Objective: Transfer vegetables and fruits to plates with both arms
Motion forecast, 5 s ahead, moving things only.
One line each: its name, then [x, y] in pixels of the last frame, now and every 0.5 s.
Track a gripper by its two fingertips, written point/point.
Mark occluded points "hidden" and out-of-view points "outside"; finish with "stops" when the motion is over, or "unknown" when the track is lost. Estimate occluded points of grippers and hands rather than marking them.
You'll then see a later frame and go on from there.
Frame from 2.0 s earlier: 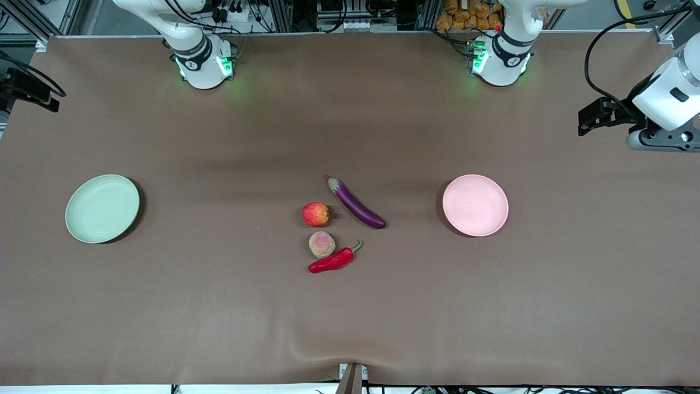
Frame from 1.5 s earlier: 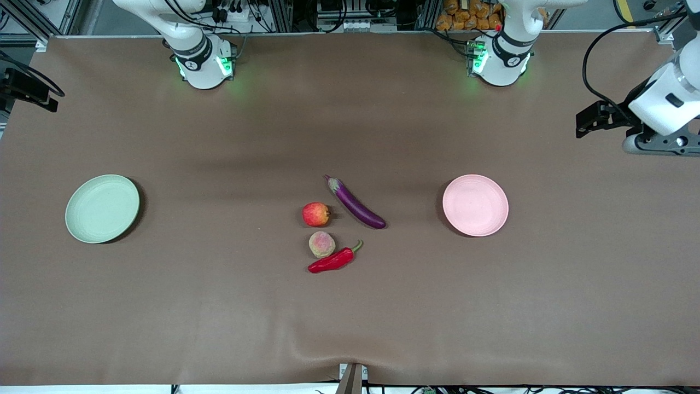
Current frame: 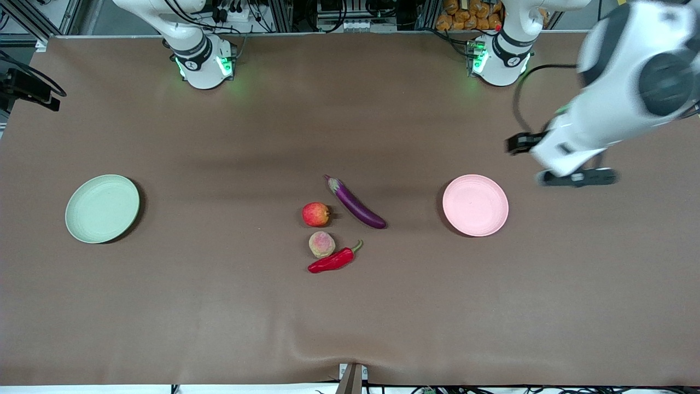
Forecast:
purple eggplant: [357, 204] [357, 204] [357, 204] [357, 204] [357, 204] [355, 203] [354, 202] [366, 193] [425, 184] [475, 189] [493, 194]
robot's left gripper: [513, 153]/[554, 151] [444, 175]/[480, 164] [390, 197]/[417, 177] [361, 211]/[382, 189] [355, 217]/[372, 195] [357, 221]/[373, 199] [362, 217]/[369, 206] [376, 210]/[383, 200] [432, 204]/[442, 194] [487, 223]/[499, 217] [487, 217]/[500, 216]
robot's right gripper: [10, 105]/[57, 106] [11, 105]/[58, 106] [11, 105]/[58, 106] [13, 106]/[60, 106] [17, 109]/[63, 110] [65, 155]/[106, 153] [113, 179]/[149, 177] [189, 176]/[222, 185] [258, 186]/[285, 203] [289, 200]/[313, 216] [303, 203]/[325, 219]

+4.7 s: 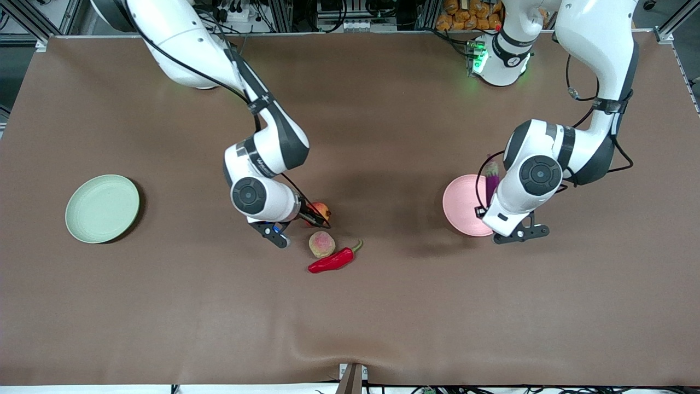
purple eggplant: [492, 193] [491, 196] [481, 202] [475, 206] [471, 209] hidden [470, 209] stops
red pomegranate: [316, 214] [312, 213] [267, 201] [181, 192] [99, 194] [100, 196] [102, 194] hidden hidden hidden hidden
robot's left gripper: [488, 217]/[501, 215] [483, 223]/[495, 222] [476, 225]/[493, 224] [471, 226]/[501, 224] [456, 226]/[486, 216] [419, 237]/[439, 214] [372, 250]/[384, 222] [351, 258]/[351, 230] [350, 265]/[346, 240] [348, 268]/[344, 243] [344, 264]/[343, 251]
robot's right gripper: [295, 200]/[319, 217] [305, 204]/[324, 218] [264, 193]/[285, 207] [153, 184]/[179, 191] [74, 191]/[98, 192] [82, 191]/[106, 188] [106, 182]/[130, 188] [126, 177]/[151, 187] [149, 175]/[174, 188] [170, 172]/[196, 188] [188, 173]/[213, 190]

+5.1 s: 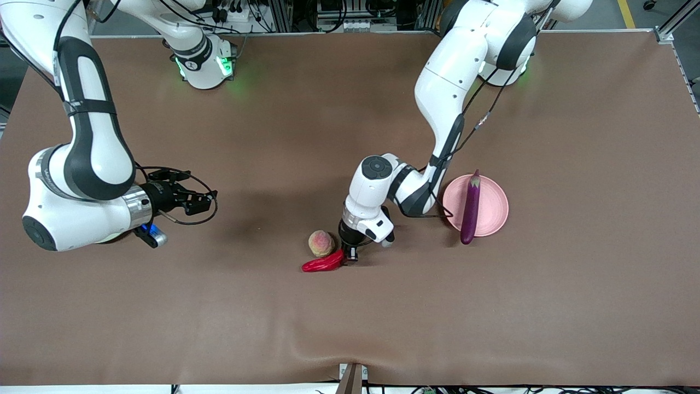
pink-green peach: [322, 244] [322, 244] [322, 244] [322, 244] [321, 243] [288, 233] [205, 209] [128, 196] [110, 199] [122, 197] [122, 193]
red chili pepper: [327, 260] [360, 259] [394, 259] [451, 228] [488, 210] [499, 206] hidden hidden hidden [490, 214] [490, 214]
robot's left gripper: [344, 265]/[343, 255] [363, 279]/[361, 268] [413, 269]/[413, 257] [474, 243]/[482, 232] [501, 229]/[513, 224] [502, 228]/[514, 226] [492, 224]/[504, 224] [491, 222]/[503, 221] [480, 221]/[510, 221] [509, 229]/[545, 222] [541, 223]/[580, 212]
robot's right gripper: [192, 174]/[216, 192] [227, 179]/[250, 201] [275, 203]/[287, 232] [313, 223]/[321, 250] [322, 226]/[330, 251] [302, 221]/[311, 240] [187, 193]/[206, 206] [110, 186]/[133, 191] [88, 195]/[110, 198] [88, 198]/[117, 201] [91, 206]/[125, 204]

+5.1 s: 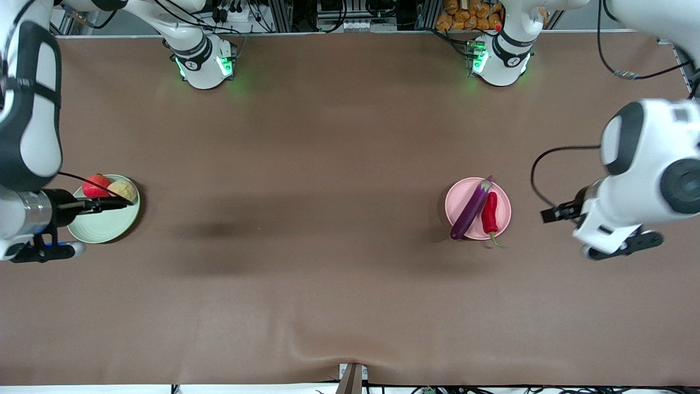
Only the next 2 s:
robot's left gripper: [549, 216]/[589, 205] [571, 168]/[614, 163] [584, 132]/[632, 135] [579, 121]/[628, 126] [577, 127]/[626, 130]
robot's right gripper: [89, 207]/[124, 203] [50, 168]/[94, 165] [42, 130]/[88, 133] [49, 119]/[93, 121] [43, 110]/[89, 112]

